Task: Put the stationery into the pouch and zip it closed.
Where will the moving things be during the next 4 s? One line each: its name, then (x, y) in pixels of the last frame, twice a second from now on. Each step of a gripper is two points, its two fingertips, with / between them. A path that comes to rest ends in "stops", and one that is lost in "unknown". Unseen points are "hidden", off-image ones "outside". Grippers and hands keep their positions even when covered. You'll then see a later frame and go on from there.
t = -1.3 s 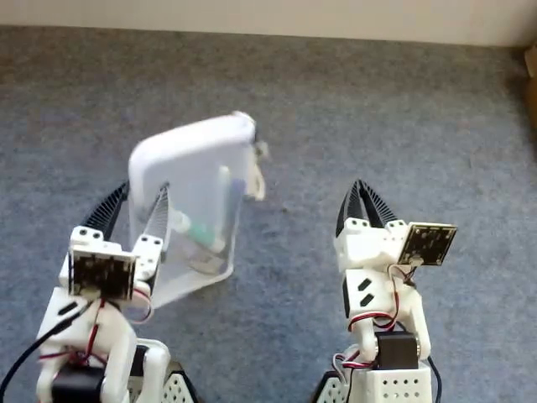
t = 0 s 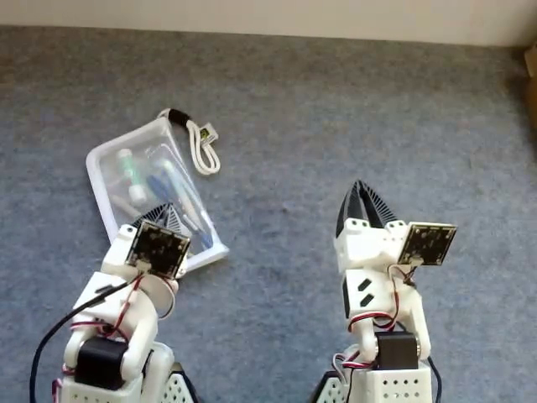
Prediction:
left gripper: (167, 203)/(171, 203) (177, 205)/(181, 206) (181, 205)/(185, 207) (175, 234)/(178, 236) (164, 263)/(167, 264) (161, 274)/(164, 275) stops
right gripper: (357, 180)/(361, 180) (354, 190)/(357, 190) (332, 199)/(335, 199) (320, 208)/(324, 208) (324, 239)/(327, 238) (324, 279)/(328, 277) (325, 290)/(328, 289) stops

